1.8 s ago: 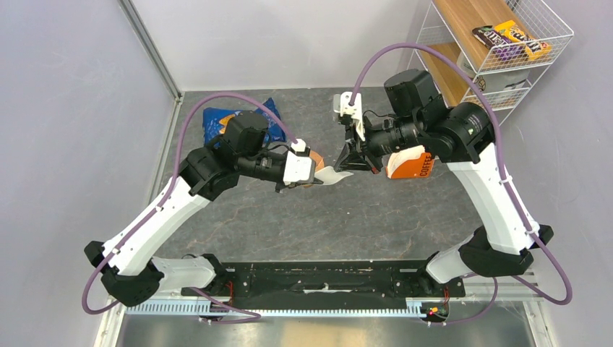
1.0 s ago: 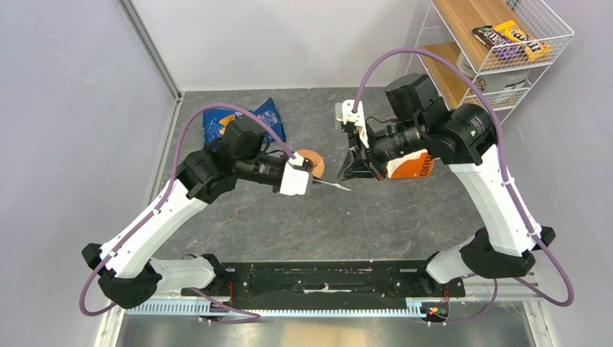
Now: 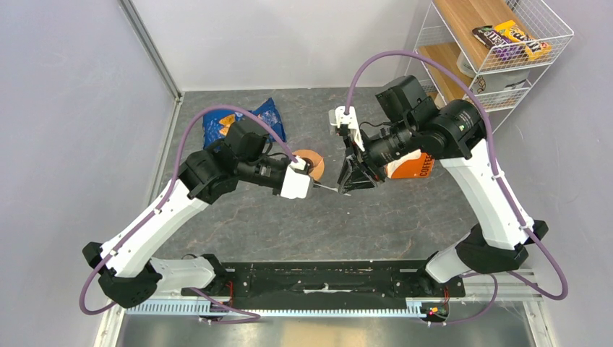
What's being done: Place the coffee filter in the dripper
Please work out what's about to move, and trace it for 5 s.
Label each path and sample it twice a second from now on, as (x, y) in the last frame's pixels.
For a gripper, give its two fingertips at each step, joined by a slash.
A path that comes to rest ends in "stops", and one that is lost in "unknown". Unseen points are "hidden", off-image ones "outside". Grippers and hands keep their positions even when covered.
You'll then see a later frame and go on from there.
robot's right gripper: (338, 190)/(337, 184) (337, 191)/(336, 187) (335, 190)/(335, 190) (335, 189)/(335, 189) (334, 185)/(334, 185) (337, 187)/(337, 187) (334, 187)/(334, 187) (332, 186)/(332, 186) (330, 185)/(330, 185) (331, 180)/(331, 180) (338, 184)/(338, 174)

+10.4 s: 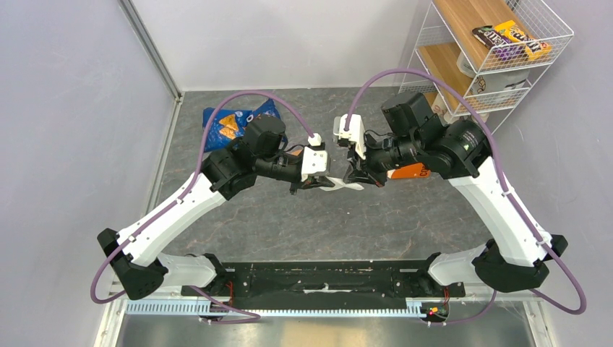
white paper coffee filter: (341, 184) (336, 185) (332, 187) (329, 182) (330, 185) (330, 185) (330, 183) (329, 182) (329, 184) (329, 187) (332, 182)
robot's left gripper: (335, 184)/(335, 184) (332, 180)/(331, 185) (319, 160)/(320, 183) (327, 162)/(323, 180) (332, 177)/(327, 189) (331, 182)/(327, 190) (331, 184)/(328, 190) (330, 185)/(329, 187) (329, 185)/(327, 189) (328, 185)/(325, 191) (325, 193)/(325, 193)

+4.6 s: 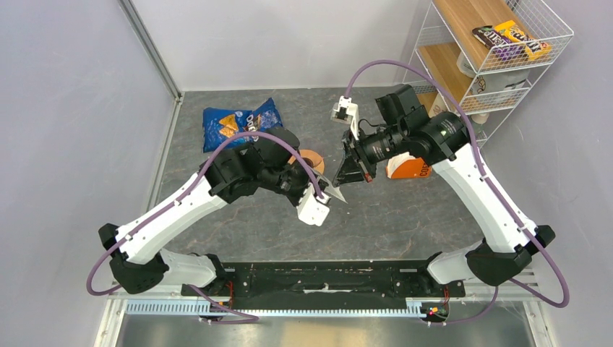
white paper coffee filter: (329, 188) (333, 180) (329, 154) (314, 117) (310, 106) (313, 110) (313, 112) (313, 113) (317, 120) (319, 123) (320, 130)
robot's left gripper: (328, 186)/(325, 192) (325, 194)/(325, 194) (316, 134)/(316, 134) (314, 99)/(314, 99) (322, 107)/(322, 107) (325, 109)/(325, 109) (327, 111)/(327, 111) (328, 114)/(329, 114) (330, 120)/(330, 120) (333, 129)/(333, 129) (334, 130)/(334, 130)
robot's right gripper: (333, 182)/(333, 182) (333, 172)/(334, 168) (352, 145)/(369, 127) (339, 136)/(356, 109) (330, 127)/(344, 100) (329, 135)/(341, 107) (331, 130)/(339, 111) (331, 130)/(336, 115) (337, 146)/(348, 115) (331, 145)/(338, 116) (330, 151)/(336, 119)

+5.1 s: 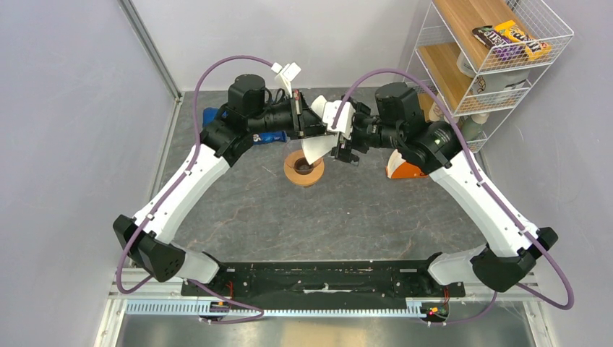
white paper coffee filter: (320, 131) (319, 127) (319, 124) (319, 122) (320, 122) (319, 110) (320, 65) (318, 67) (324, 100) (320, 122) (323, 125)
robot's left gripper: (334, 130)/(334, 130) (333, 131)/(335, 131) (333, 125)/(333, 125) (334, 125)/(334, 125) (320, 119)/(328, 118) (263, 82)/(273, 81) (291, 104)/(297, 116) (303, 75)/(306, 84) (285, 78)/(287, 92) (309, 112)/(309, 123) (319, 126)/(319, 126)
robot's right gripper: (330, 151)/(336, 119) (331, 141)/(333, 128) (331, 144)/(334, 124) (331, 141)/(333, 129) (332, 135)/(332, 135) (329, 125)/(329, 125) (321, 78)/(321, 78) (317, 85)/(317, 85) (330, 120)/(330, 120) (325, 136)/(325, 136) (325, 144)/(326, 131)

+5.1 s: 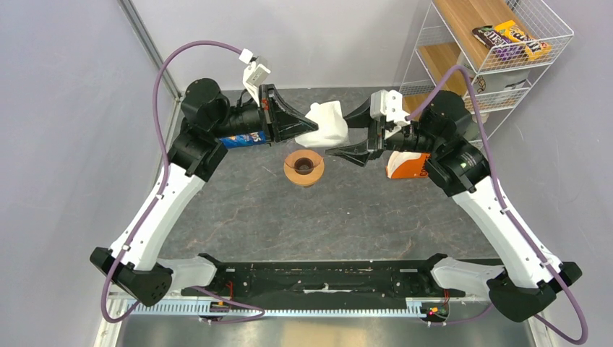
white paper coffee filter: (324, 126) (320, 113) (316, 111) (315, 118) (315, 128) (317, 143) (317, 155) (312, 141) (306, 118) stops
robot's left gripper: (318, 124)/(318, 124) (310, 117)/(310, 117) (308, 115)/(308, 115) (311, 115)/(311, 115) (308, 128)/(311, 131) (310, 138)/(316, 150) (312, 140)/(317, 151) (321, 147)/(321, 147) (307, 119)/(307, 119) stops
robot's right gripper: (326, 148)/(329, 124) (325, 146)/(331, 118) (325, 135)/(332, 114) (328, 121)/(328, 121) (323, 140)/(323, 140) (327, 154)/(327, 154) (330, 161)/(330, 161) (331, 168)/(328, 137) (327, 144)/(337, 110) (316, 130)/(323, 108) (317, 135)/(327, 103)

